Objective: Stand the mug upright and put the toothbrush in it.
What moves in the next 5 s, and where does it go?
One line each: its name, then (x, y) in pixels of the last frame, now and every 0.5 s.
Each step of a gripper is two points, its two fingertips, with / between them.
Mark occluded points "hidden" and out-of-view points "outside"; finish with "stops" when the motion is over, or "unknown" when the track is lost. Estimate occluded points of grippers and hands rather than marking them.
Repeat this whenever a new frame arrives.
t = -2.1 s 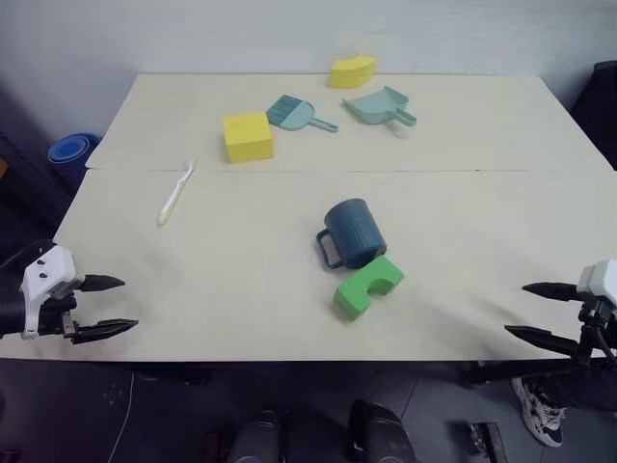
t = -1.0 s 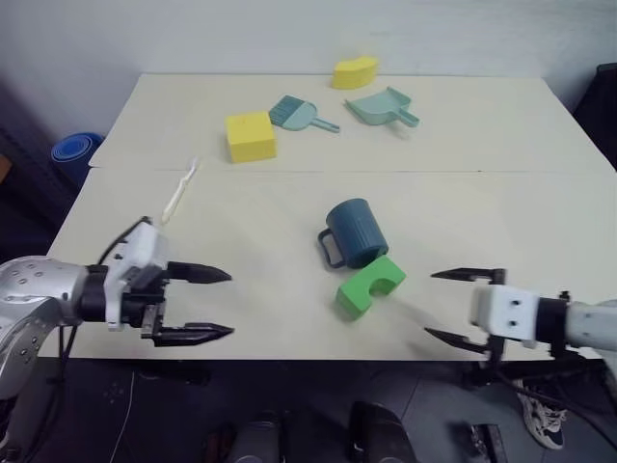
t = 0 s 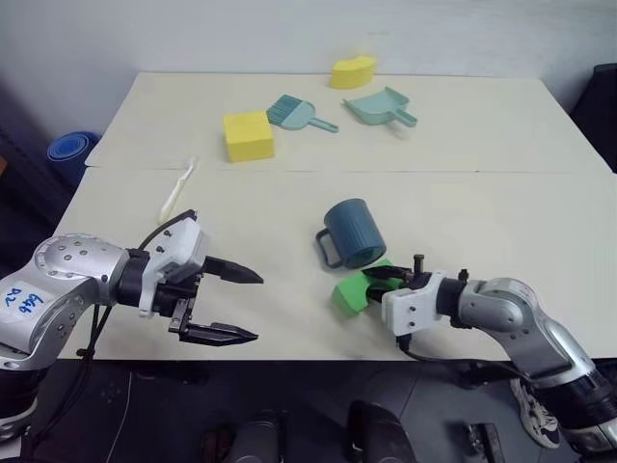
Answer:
green arch block: (366, 287) (442, 284) (531, 276) (572, 280) (583, 287) (577, 283) (587, 290) (590, 295) stops
blue mug: (353, 233) (353, 233) (353, 233) (356, 234) (361, 234) (357, 233) (363, 233) (368, 235) (365, 239) (366, 248) (372, 236)
white toothbrush: (177, 192) (177, 192) (177, 192) (181, 190) (187, 186) (182, 187) (190, 184) (198, 185) stops
left gripper: (264, 282)/(258, 337) (275, 272)/(270, 327) (285, 264)/(282, 319) (271, 242)/(278, 289) (282, 228)/(290, 255) (328, 234)/(327, 244) (341, 234)/(340, 248) (346, 234)/(341, 248) (346, 236)/(343, 245) (351, 238)/(345, 246) (356, 213)/(350, 222)
right gripper: (362, 271)/(366, 291) (439, 273)/(438, 289) (528, 269)/(518, 281) (529, 202)/(491, 243) (427, 232)/(406, 276) (443, 237)/(425, 286) (448, 231)/(423, 279) (445, 221)/(415, 267) (452, 220)/(420, 266) (455, 226)/(425, 274) (463, 231)/(433, 277)

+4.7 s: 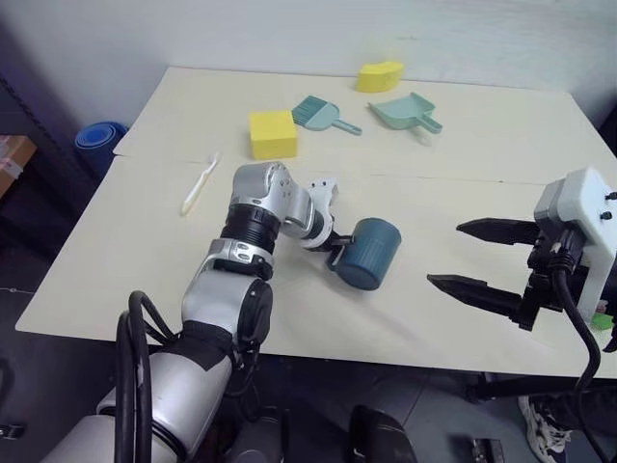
green arch block: (596, 299) (592, 298) (590, 297) (589, 296) (581, 290) (576, 286) (572, 284) (573, 285) (574, 286) (574, 286) (582, 290)
blue mug: (367, 253) (376, 225) (376, 229) (378, 247) (371, 245) (367, 244) (364, 244) (364, 244) (364, 244) (364, 244) (371, 244)
white toothbrush: (201, 184) (199, 182) (199, 181) (197, 182) (190, 183) (183, 185) (177, 186) (180, 184) (181, 183) (233, 91) (349, 85)
left gripper: (354, 238)/(345, 247) (357, 197)/(353, 205) (352, 194)/(357, 204) (315, 211)/(335, 229) (187, 193)/(226, 214) (158, 183)/(188, 198) (189, 182)/(199, 187) (180, 191)/(189, 196) (179, 195)/(185, 199) (233, 116)/(236, 119) (334, 131)/(337, 135)
right gripper: (456, 228)/(426, 277) (468, 234)/(438, 277) (483, 241)/(452, 283) (489, 241)/(461, 284) (467, 228)/(454, 275) (455, 208)/(447, 263) (459, 176)/(444, 243) (475, 164)/(453, 228) (480, 168)/(457, 229) (490, 191)/(464, 243) (500, 221)/(472, 265)

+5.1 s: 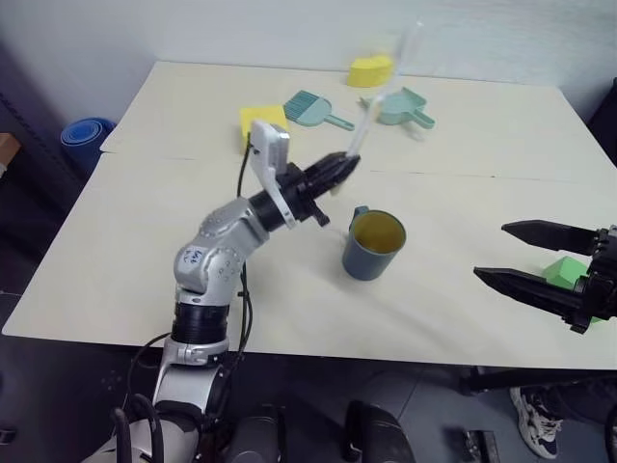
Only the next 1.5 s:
white toothbrush: (377, 104) (425, 144) (414, 177) (402, 209)
left gripper: (356, 154)/(360, 158) (401, 184)/(405, 189) (334, 163)/(348, 182) (267, 142)/(291, 175)
right gripper: (500, 227)/(473, 270) (490, 237)/(463, 280) (488, 230)/(462, 270) (486, 223)/(461, 259)

